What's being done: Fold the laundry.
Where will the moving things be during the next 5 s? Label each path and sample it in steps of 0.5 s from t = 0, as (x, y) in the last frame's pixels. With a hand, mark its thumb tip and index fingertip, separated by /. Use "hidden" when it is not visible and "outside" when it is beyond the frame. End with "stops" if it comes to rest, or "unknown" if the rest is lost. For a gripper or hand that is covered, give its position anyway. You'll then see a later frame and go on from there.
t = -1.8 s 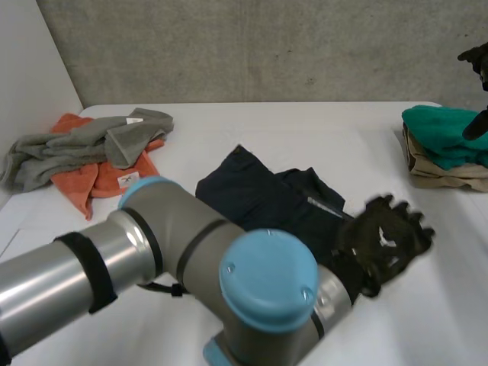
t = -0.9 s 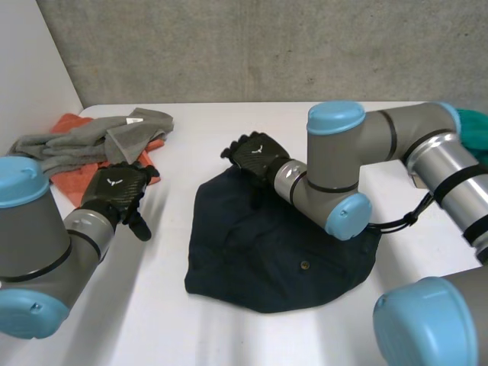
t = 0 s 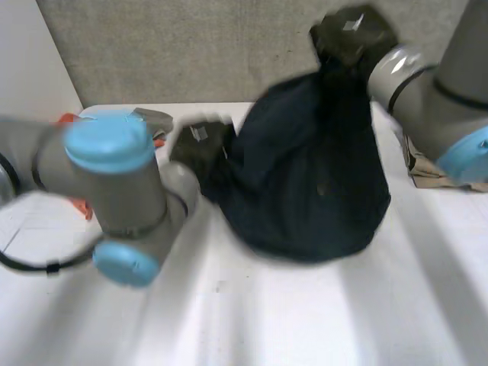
dark navy shorts: (303, 169) (280, 198) (264, 215) (263, 211) (269, 201) (281, 149) (273, 102) (286, 214) (299, 257) (309, 271) (306, 266)
left robot hand: (219, 181)/(233, 145) (213, 218)/(229, 173) (195, 268)/(212, 213) (178, 286)/(192, 234) (180, 217)/(190, 186) (167, 93)/(178, 63) (169, 100)/(178, 65) (179, 273)/(192, 247) (183, 324)/(201, 299) (185, 336)/(207, 309) (185, 339)/(206, 313)
right robot hand: (329, 76)/(317, 50) (344, 137)/(320, 102) (373, 206)/(340, 151) (389, 236)/(360, 181) (375, 186)/(358, 160) (397, 81)/(381, 58) (375, 90)/(362, 67) (392, 241)/(376, 217) (406, 246)/(377, 204) (405, 217)/(369, 163) (386, 195)/(367, 159)

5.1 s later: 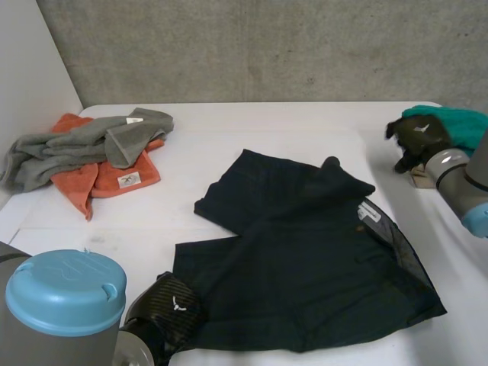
dark navy shorts: (303, 261) (303, 263) (303, 263) (303, 263) (303, 263) (303, 258) (301, 246) (304, 240) (301, 235) (304, 230) (317, 234)
left robot hand: (185, 342)/(205, 316) (185, 342)/(205, 316) (185, 342)/(205, 316) (185, 341)/(205, 315) (185, 340)/(205, 314) (184, 341)/(204, 315) (183, 344)/(202, 319) (189, 322)/(208, 295) (192, 270)/(212, 239) (188, 287)/(212, 251) (219, 242)/(238, 212)
right robot hand: (399, 169)/(388, 135) (383, 209)/(367, 173) (359, 204)/(346, 161) (360, 208)/(349, 163) (360, 212)/(351, 166) (365, 197)/(360, 148) (375, 153)/(381, 102) (399, 145)/(394, 92) (406, 258)/(373, 195) (423, 264)/(399, 226) (426, 226)/(407, 203)

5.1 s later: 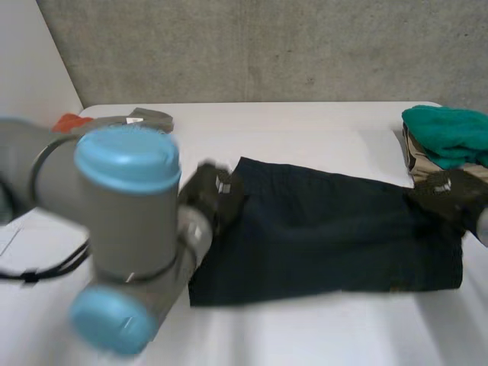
dark navy shorts: (320, 235) (316, 211) (335, 217) (316, 215) (300, 223) (303, 231) (302, 231) (295, 223) (342, 133) (425, 122) (460, 128)
left robot hand: (227, 227)/(245, 200) (255, 137)/(277, 80) (245, 180)/(272, 106) (226, 193)/(254, 110) (253, 180)/(276, 105) (260, 235)/(274, 181) (264, 195)/(300, 122) (288, 191)/(347, 96) (294, 183)/(363, 80) (292, 186)/(356, 84) (295, 187)/(357, 83)
right robot hand: (425, 221)/(406, 198) (416, 169)/(405, 111) (443, 201)/(430, 164) (311, 235)/(303, 202) (325, 201)/(303, 134) (346, 228)/(327, 170) (354, 247)/(327, 182) (335, 244)/(312, 190) (368, 134)/(355, 99) outside outside

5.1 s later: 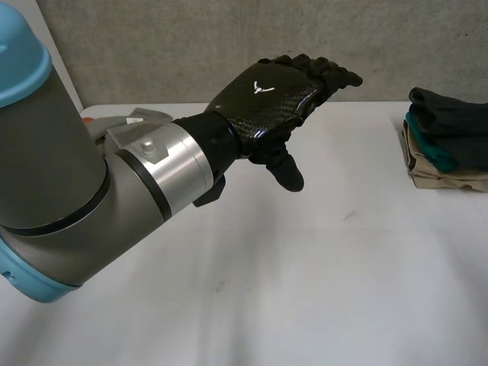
dark navy shorts: (460, 128) (466, 139) stops
grey towel: (87, 146) (87, 146) (87, 147) (130, 169) (201, 206) (272, 243) (271, 212) (256, 156) (262, 139) (273, 192) (259, 235)
left robot hand: (297, 186)/(358, 82) (128, 129)/(139, 49) (99, 142)/(103, 97) (117, 177)/(125, 139) (143, 213)/(155, 164) (168, 249)/(185, 189) (160, 193)/(173, 147) (154, 114)/(162, 84) (168, 88)/(175, 61) (183, 130)/(192, 103) (191, 166)/(206, 137)
right robot hand: outside (391, 115)/(387, 32) (384, 163)/(367, 90) (367, 216)/(342, 147) (345, 265)/(316, 194) (323, 313)/(291, 240) (356, 229)/(329, 181) (377, 126)/(359, 97) (367, 147)/(340, 113) (345, 241)/(302, 202) (294, 213)/(268, 177)

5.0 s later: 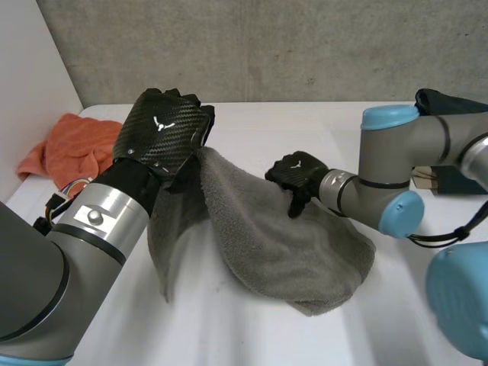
grey towel: (259, 235) (242, 154) (239, 178) (249, 202) (251, 203) (253, 202) (254, 199) (258, 184) (260, 168) (263, 152) (267, 158)
left robot hand: (191, 166)/(206, 137) (175, 132)/(184, 98) (174, 200)/(186, 155) (145, 221)/(158, 172) (134, 228)/(145, 203) (134, 232)/(145, 213) (126, 222)/(136, 200) (106, 171)/(113, 149) (116, 165)/(124, 141) (126, 160)/(134, 133) (123, 171)/(132, 144)
right robot hand: (294, 213)/(268, 177) (335, 113)/(325, 87) (353, 193)/(339, 169) (373, 221)/(358, 198) (378, 219)/(364, 198) (383, 216)/(369, 194) (386, 208)/(372, 185) (403, 177)/(386, 153) (397, 178)/(381, 154) (392, 179)/(375, 155) (400, 177)/(384, 154)

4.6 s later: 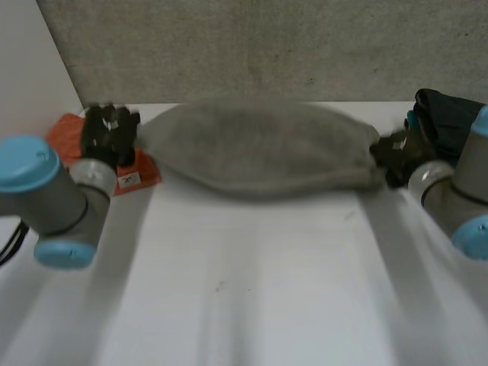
grey towel: (263, 149) (268, 161) (273, 173) (274, 203) (284, 237) (288, 230) (287, 229) (301, 229) (278, 239) (279, 239) (246, 239)
left robot hand: (128, 159)/(136, 131) (122, 174)/(131, 147) (115, 188)/(126, 163) (102, 216)/(116, 190) (134, 212)/(153, 174) (159, 199)/(180, 142) (149, 217)/(170, 152) (141, 209)/(159, 137) (205, 201)/(232, 126) (215, 250)/(230, 195) (181, 223)/(196, 146)
right robot hand: (390, 179)/(374, 155) (402, 176)/(387, 153) (415, 173)/(399, 152) (442, 204)/(422, 180) (445, 218)/(425, 182) (438, 225)/(421, 182) (427, 255)/(410, 228) (294, 213)/(271, 181) (313, 245)/(278, 175) (368, 247)/(350, 217) (248, 249)/(225, 202)

